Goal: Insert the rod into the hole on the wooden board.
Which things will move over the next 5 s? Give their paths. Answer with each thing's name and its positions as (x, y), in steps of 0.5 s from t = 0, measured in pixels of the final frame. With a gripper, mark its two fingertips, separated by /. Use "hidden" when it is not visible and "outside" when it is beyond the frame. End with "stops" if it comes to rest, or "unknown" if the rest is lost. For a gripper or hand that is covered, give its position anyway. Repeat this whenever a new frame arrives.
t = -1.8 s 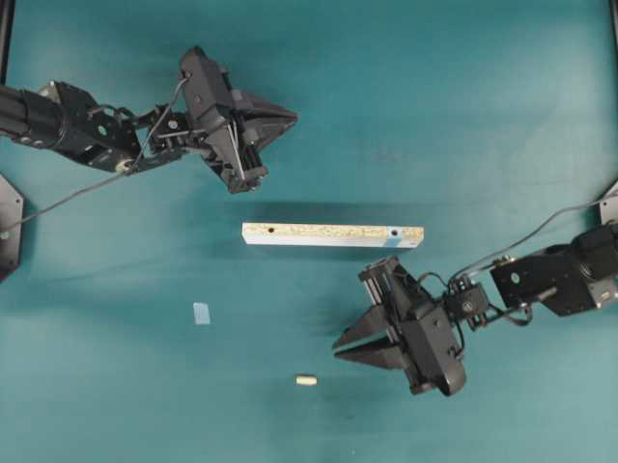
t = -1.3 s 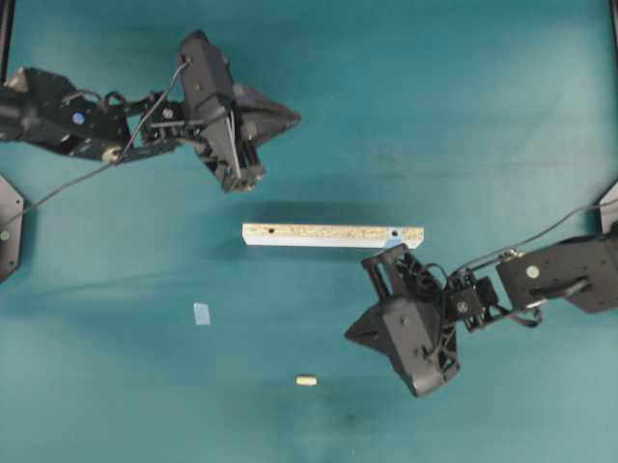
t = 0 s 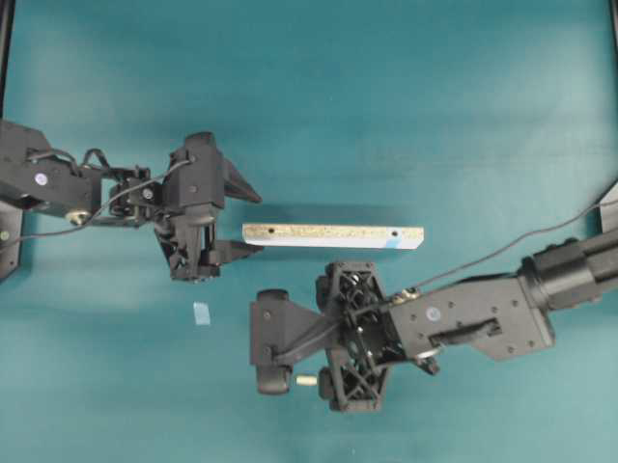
robot's left gripper: (260, 192)/(262, 254) (260, 197)/(262, 256) (260, 197)/(262, 256) (260, 197)/(262, 257) (261, 200)/(262, 260) (261, 203)/(262, 263) (260, 203)/(261, 263) (260, 204)/(261, 264) stops
robot's right gripper: (309, 376)/(315, 309) (294, 380)/(301, 314) (288, 408)/(292, 341) (282, 412)/(287, 346) (283, 411)/(288, 346) (282, 409)/(286, 349) (278, 410)/(285, 351) (281, 392)/(283, 368) (282, 390)/(284, 369) (284, 383)/(285, 375) (277, 380)/(278, 372)

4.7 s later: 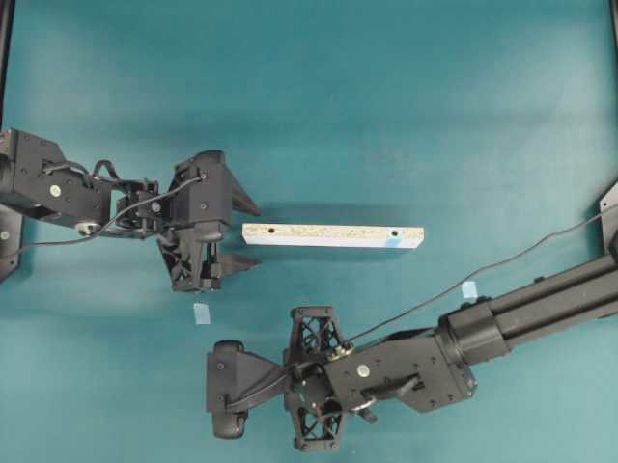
small wooden rod: hidden hidden hidden (305, 299) (315, 293) (315, 293) (315, 293) (315, 293) (316, 293) (324, 293) (354, 260)
robot's left gripper: (259, 206)/(260, 266) (258, 207)/(258, 267) (256, 217)/(254, 277) (255, 220)/(252, 280) (255, 218)/(253, 277) (255, 211)/(255, 264) (255, 219)/(255, 255) (255, 219)/(255, 253) (255, 216)/(255, 250) (256, 223)/(256, 242) (255, 223)/(255, 242)
robot's right gripper: (284, 383)/(285, 376) (264, 379)/(265, 371) (247, 365)/(248, 357) (301, 302)/(301, 294) (314, 297)/(313, 289) (314, 298)/(314, 290) (315, 297)/(314, 289) (315, 297)/(314, 289) (316, 298)/(315, 289) (319, 297)/(318, 289) (355, 266)/(354, 259)

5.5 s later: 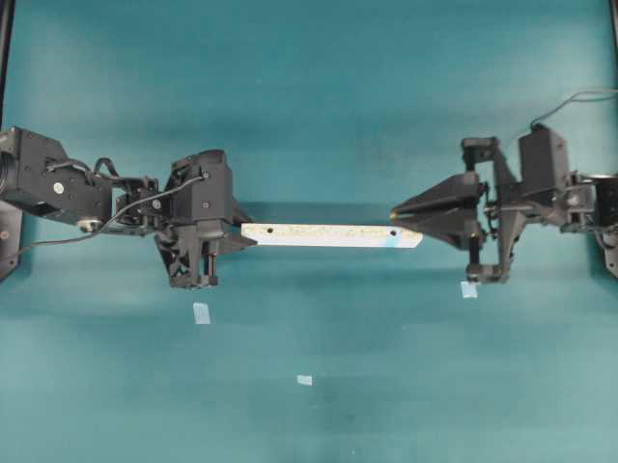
small wooden rod: (394, 215) (400, 213) (392, 217) (384, 220) (379, 225) (378, 227) (384, 226) (390, 227) (393, 228) (383, 228) (379, 227)
robot's right gripper: (400, 218)/(399, 210) (403, 217)/(403, 210) (385, 221)/(385, 214) (386, 222)/(386, 216) (384, 226)/(384, 220) (382, 229)/(382, 222) (392, 232)/(392, 225) (395, 239)/(395, 233) (400, 241)/(400, 235) (387, 237)/(387, 230) (383, 234)/(383, 227)

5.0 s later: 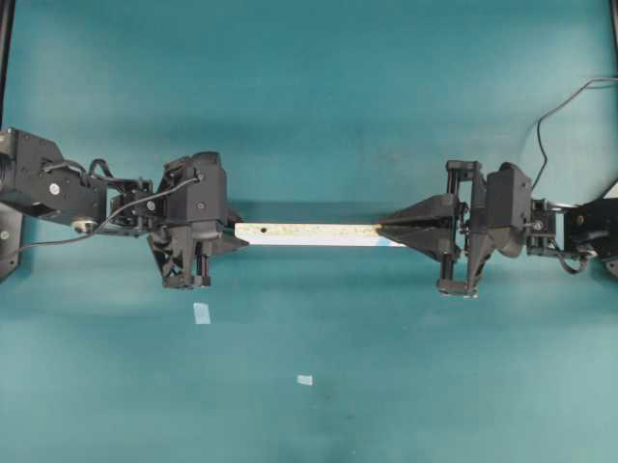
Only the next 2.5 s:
robot's left gripper: (244, 225)/(244, 244) (244, 225)/(244, 244) (244, 225)/(244, 244) (247, 228)/(247, 246) (247, 230)/(247, 249) (248, 216)/(247, 272)
robot's right gripper: (383, 234)/(383, 227) (390, 234)/(391, 227) (396, 241)/(396, 235) (394, 245)/(395, 238) (393, 251)/(393, 244) (391, 254)/(392, 248)

